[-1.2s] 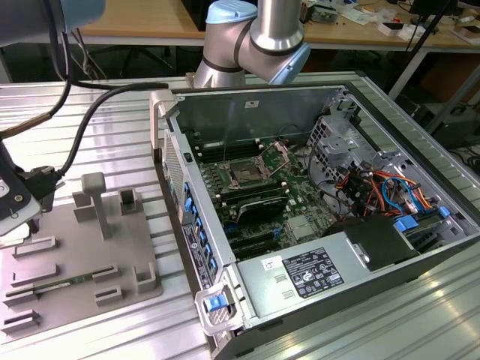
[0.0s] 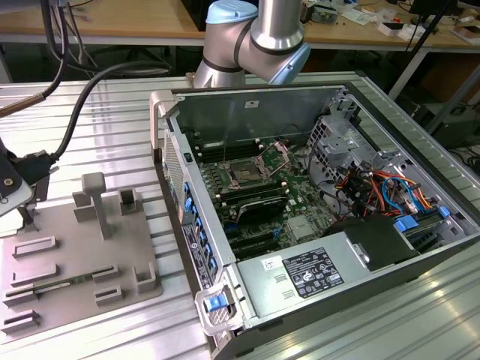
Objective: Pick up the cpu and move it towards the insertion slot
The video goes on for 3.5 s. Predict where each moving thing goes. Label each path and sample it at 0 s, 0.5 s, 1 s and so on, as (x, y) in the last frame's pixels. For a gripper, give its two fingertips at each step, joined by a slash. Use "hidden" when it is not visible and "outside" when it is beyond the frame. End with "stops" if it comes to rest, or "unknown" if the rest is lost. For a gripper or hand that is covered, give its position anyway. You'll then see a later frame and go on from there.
silver square CPU: (6, 223) (5, 220) (3, 214) (2, 210) (1, 207) (1, 204) stops
robot gripper: (29, 222)/(0, 229) (27, 219)/(0, 227) (25, 214)/(0, 221) (23, 212)/(0, 217) (21, 209)/(0, 215) (20, 206)/(0, 211) stops

